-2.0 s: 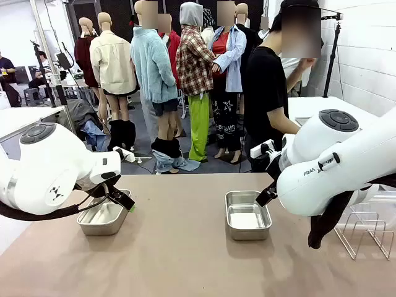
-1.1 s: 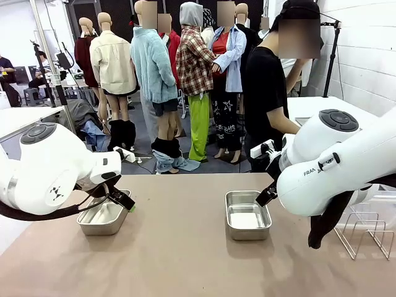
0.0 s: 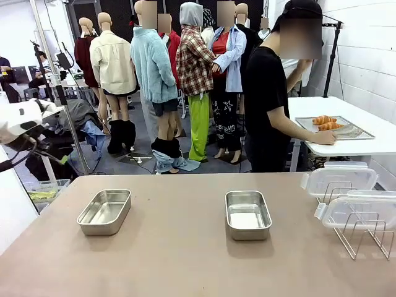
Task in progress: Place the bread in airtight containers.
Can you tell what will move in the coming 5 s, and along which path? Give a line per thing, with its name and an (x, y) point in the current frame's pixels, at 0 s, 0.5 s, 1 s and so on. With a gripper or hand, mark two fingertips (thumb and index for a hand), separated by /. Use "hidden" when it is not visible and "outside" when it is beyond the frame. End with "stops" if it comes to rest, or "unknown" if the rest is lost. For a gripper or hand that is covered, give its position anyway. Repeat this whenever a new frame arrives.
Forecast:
metal baking tray: (334, 128) (334, 128) (328, 127) (322, 126) (318, 122) (289, 127) (251, 134) (233, 141) (214, 149) (200, 155) (204, 154)
golden croissant: (330, 126) (330, 126) (322, 124) (315, 122) (312, 119) (282, 123) (239, 131) (222, 138) (204, 145) (191, 151) (194, 149)
golden croissant: (324, 120) (324, 120) (318, 118) (313, 117) (321, 114) (297, 120) (264, 128) (249, 136) (235, 144) (225, 151) (228, 149)
metal tongs: (340, 131) (340, 131) (334, 130) (328, 128) (314, 125) (272, 127) (225, 132) (203, 138) (181, 145) (165, 150) (169, 149)
hand on the left: (335, 133)/(336, 139) (335, 133)/(336, 139) (326, 131)/(326, 138) (317, 130)/(316, 136) (299, 126)/(296, 132) (259, 129)/(253, 134) (210, 132)/(202, 135) (190, 138)/(183, 141) (170, 144)/(163, 147) (155, 148)/(149, 151) (158, 148)/(152, 150)
hand on the right: (309, 60)/(312, 54) (304, 112)/(309, 111) (302, 114)/(307, 112) (299, 115)/(304, 114) (311, 111)/(317, 111) (292, 114)/(299, 116) (273, 125)/(278, 126) (264, 133)/(270, 134) (254, 140)/(261, 142) (247, 146)/(255, 148) (250, 146)/(257, 148)
robot's left gripper: (66, 161)/(43, 153) (69, 168)/(48, 160) (65, 166)/(43, 158) stops

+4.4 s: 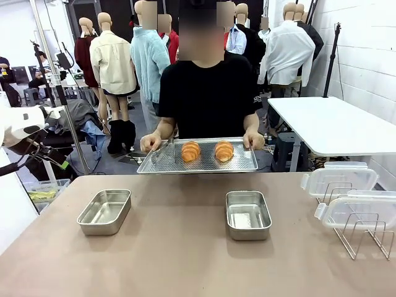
metal baking tray: (199, 155) (203, 154) (207, 153) (212, 152) (217, 149) stops
golden croissant: (190, 151) (194, 150) (197, 148) (201, 147) (207, 146) stops
golden croissant: (224, 151) (227, 150) (231, 148) (234, 147) (240, 146) stops
metal tongs: (164, 150) (168, 149) (173, 147) (177, 146) (184, 144) (187, 143) stops
hand on the left: (154, 148)/(148, 151) (157, 148)/(151, 150) (161, 147)/(154, 150) (164, 147)/(158, 149) (171, 144)/(165, 147) stops
hand on the right: (247, 147)/(254, 148) (249, 146)/(256, 148) (251, 145)/(258, 147) (254, 144)/(260, 146) (259, 143)/(267, 145) stops
robot's left gripper: (65, 166)/(44, 159) (65, 167)/(44, 159) (65, 167)/(44, 159) (83, 155)/(61, 147) (85, 140)/(60, 133) (84, 142)/(60, 136) (90, 166)/(67, 161) (101, 193)/(80, 186) (101, 202)/(80, 196) (101, 205)/(80, 199) (103, 213)/(82, 209)
robot's right gripper: outside outside outside outside (370, 99)/(332, 105) (352, 124)/(315, 129) (306, 153)/(276, 152) (277, 187)/(249, 188) (283, 198)/(255, 198) (280, 202)/(253, 203) (273, 210)/(247, 211)

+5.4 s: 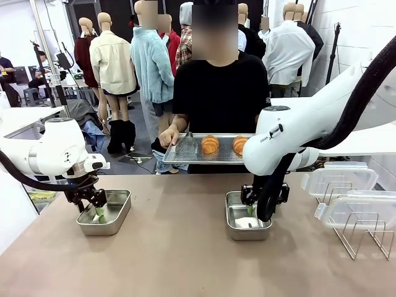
stainless steel container: (105, 212) (102, 213) (99, 213) (99, 209) (102, 199) (105, 189) (108, 178) stops
stainless steel container: (247, 215) (247, 216) (246, 216) (247, 212) (251, 201) (255, 190) (260, 182) stops
metal baking tray: (220, 148) (219, 149) (219, 149) (219, 150) (218, 149) (218, 149) (217, 148) (217, 149) (217, 152) (216, 156) (216, 157)
golden croissant: (210, 145) (209, 145) (209, 145) (208, 145) (208, 145) (207, 144) (207, 144) (207, 145) (207, 148) (206, 152) (208, 152)
metal tongs: (187, 144) (186, 144) (186, 144) (185, 144) (185, 143) (184, 143) (184, 142) (184, 143) (184, 145) (191, 142) (198, 138)
hand on the left: (174, 144)/(167, 145) (174, 144)/(167, 146) (173, 144)/(167, 146) (173, 144)/(166, 146) (172, 144)/(166, 145) (172, 143)/(165, 145) (171, 142)/(165, 144) (176, 139)/(188, 134) (177, 141)/(191, 140) (184, 140)/(196, 137) (190, 138)/(200, 131)
robot's left gripper: (100, 215)/(83, 212) (95, 215)/(87, 213) (91, 212)/(91, 212) (91, 212)/(91, 212) (91, 212)/(91, 212) (95, 201)/(94, 201) (100, 179)/(99, 179) stops
robot's right gripper: (273, 212)/(249, 213) (266, 215)/(255, 215) (261, 215)/(260, 215) (261, 215)/(260, 215) (261, 215)/(260, 215) (265, 202)/(263, 202) (278, 182)/(276, 182) stops

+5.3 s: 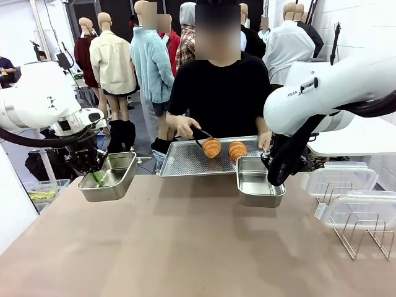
stainless steel container: (260, 182) (260, 182) (260, 182) (260, 182) (260, 182) (260, 182) (260, 182) (259, 184) (257, 196) (255, 207) (255, 210)
metal baking tray: (215, 157) (217, 156) (218, 156) (217, 156) (212, 157) (207, 157) (204, 158) (206, 156) (212, 155) stops
golden croissant: (212, 148) (230, 142) (247, 156) (250, 168) (252, 174) (255, 179) (257, 183) (257, 185) (254, 196) (252, 208) (252, 211)
golden croissant: (238, 151) (239, 149) (240, 149) (238, 149) (233, 150) (229, 151) (225, 151) (228, 150) (234, 150) stops
metal tongs: (199, 136) (214, 132) (229, 141) (225, 147) (206, 145) (188, 142) (179, 141) (186, 140) (194, 140) stops
hand on the left: (191, 137)/(200, 128) (204, 130)/(212, 123) (220, 136)/(227, 130) (217, 142)/(224, 135) (199, 143)/(207, 135) (180, 143)/(190, 135) (171, 143)/(181, 135) (177, 142)/(187, 135) (186, 142)/(197, 135) (189, 142)/(201, 134) (188, 142)/(201, 135)
hand on the right: (260, 147)/(266, 149) (261, 146)/(267, 148) (261, 145)/(267, 147) (259, 145)/(265, 147) (255, 146)/(260, 148) (250, 146)/(256, 148) (247, 146)/(253, 148) (250, 146)/(255, 148) (257, 147)/(263, 149) stops
robot's right gripper: (277, 183)/(276, 183) (277, 183)/(276, 183) (277, 183)/(276, 183) (277, 183)/(276, 183) (277, 183)/(276, 183) (277, 183)/(276, 183) (277, 183)/(276, 183) (277, 183)/(276, 183) (274, 198)/(272, 198) (271, 211)/(270, 211) (270, 211)/(269, 211)

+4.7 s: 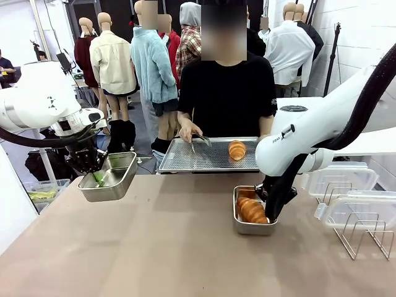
metal tongs: (197, 140) (196, 142) (195, 142) (195, 142) (196, 142) (198, 141) (199, 141) (200, 140) (204, 140) (212, 140) (220, 140)
hand on the left: (189, 142)/(202, 134) (188, 143)/(201, 136) (187, 144)/(200, 137) (187, 144)/(199, 137) (188, 144)/(200, 136) (189, 143)/(201, 136) (191, 143)/(202, 135) (192, 143)/(203, 135) (196, 143)/(206, 135) (204, 143)/(211, 134) (211, 142)/(216, 132)
robot's right gripper: (271, 211)/(270, 211) (270, 211)/(269, 211) (271, 211)/(267, 211) (279, 203)/(261, 202) (292, 176)/(264, 176) (354, 141)/(321, 146) outside/(393, 152) stops

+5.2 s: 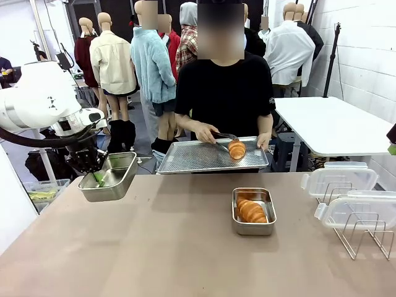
stainless steel container: (109, 177) (109, 177) (109, 177) (109, 177) (109, 177) (109, 177) (109, 177) (110, 181) (114, 193) (119, 203) (124, 208)
metal baking tray: (213, 155) (213, 155) (217, 155) (215, 155) (212, 155) (206, 156) (199, 156) stops
golden croissant: (236, 149) (199, 144) (126, 138) (119, 154) (113, 169) (110, 176) (110, 176) (112, 180) (116, 192) (120, 202) (124, 208)
metal tongs: (223, 140) (192, 134) (129, 126) (156, 129) (184, 132) (191, 139) (184, 142) (185, 143) (191, 147) (196, 150) (196, 150)
hand on the left: (214, 142)/(218, 132) (183, 136)/(191, 128) (141, 127)/(123, 121) (160, 131)/(152, 125) (179, 135)/(181, 130) (182, 140)/(188, 136) (175, 143)/(181, 137) (176, 144)/(182, 138) (180, 145)/(188, 139) (179, 148)/(186, 143) (158, 153)/(153, 156)
hand on the right: (259, 147)/(264, 149) (259, 147)/(265, 149) (261, 146)/(267, 148) (259, 147)/(265, 149) (257, 147)/(263, 149) (251, 148)/(257, 150) (244, 149)/(250, 151) stops
robot's left gripper: (101, 180)/(100, 180) (101, 180)/(100, 180) (101, 180)/(100, 180) (101, 180)/(100, 180) (101, 180)/(100, 180) (101, 180)/(100, 180) (101, 180)/(100, 180) (101, 180)/(100, 180) (103, 188)/(102, 188) (109, 207)/(108, 207) (114, 211)/(113, 211)

